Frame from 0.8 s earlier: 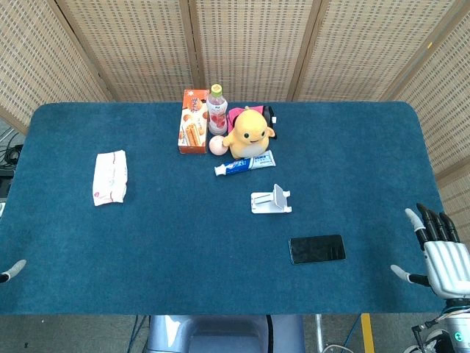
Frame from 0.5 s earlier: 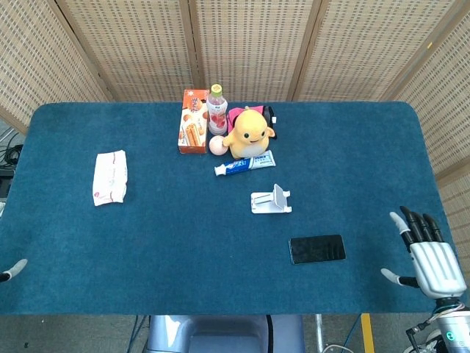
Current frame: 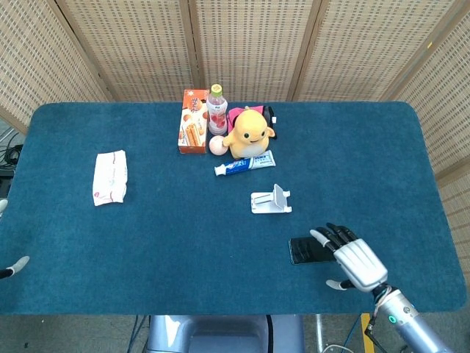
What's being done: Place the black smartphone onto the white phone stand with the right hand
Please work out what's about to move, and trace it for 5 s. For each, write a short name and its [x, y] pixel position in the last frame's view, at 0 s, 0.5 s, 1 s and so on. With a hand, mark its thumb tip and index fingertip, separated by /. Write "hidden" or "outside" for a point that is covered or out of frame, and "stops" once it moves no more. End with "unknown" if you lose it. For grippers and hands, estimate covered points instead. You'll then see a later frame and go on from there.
black smartphone: [317, 249] [317, 249] [317, 249] [317, 249] [316, 250] [313, 243] [308, 223] [300, 196] [285, 194] [276, 191] [274, 189]
left robot hand: [28, 258]/[6, 201] [27, 254]/[6, 198] [27, 254]/[5, 198] [28, 255]/[7, 198] [29, 255]/[9, 198] [29, 254]/[10, 198] [29, 254]/[9, 197] [28, 250]/[7, 194] stops
right robot hand: [328, 282]/[311, 232] [305, 274]/[288, 234] [306, 270]/[290, 233] [307, 268]/[292, 234] [306, 267]/[291, 235] [301, 258]/[291, 226] [296, 239]/[291, 204] [294, 211]/[291, 177] [279, 209]/[273, 177] [270, 207]/[263, 175] [268, 205]/[261, 174]

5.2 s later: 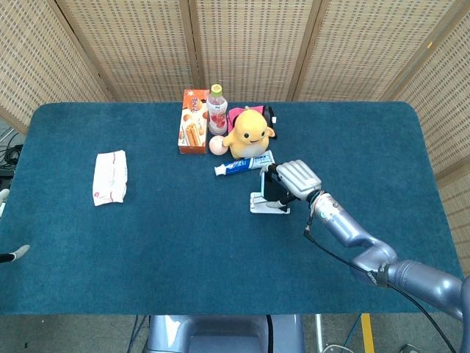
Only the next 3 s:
left robot hand: [28, 246]/[8, 190] [29, 246]/[8, 190] [29, 247]/[8, 191] [28, 248]/[7, 191] [27, 248]/[6, 192] [27, 252]/[6, 195] [28, 256]/[6, 200]
right robot hand: [267, 204]/[261, 174] [269, 207]/[263, 176] [271, 208]/[261, 177] [275, 213]/[263, 169] [282, 210]/[271, 162] [322, 228]/[322, 176] [371, 251]/[384, 196]

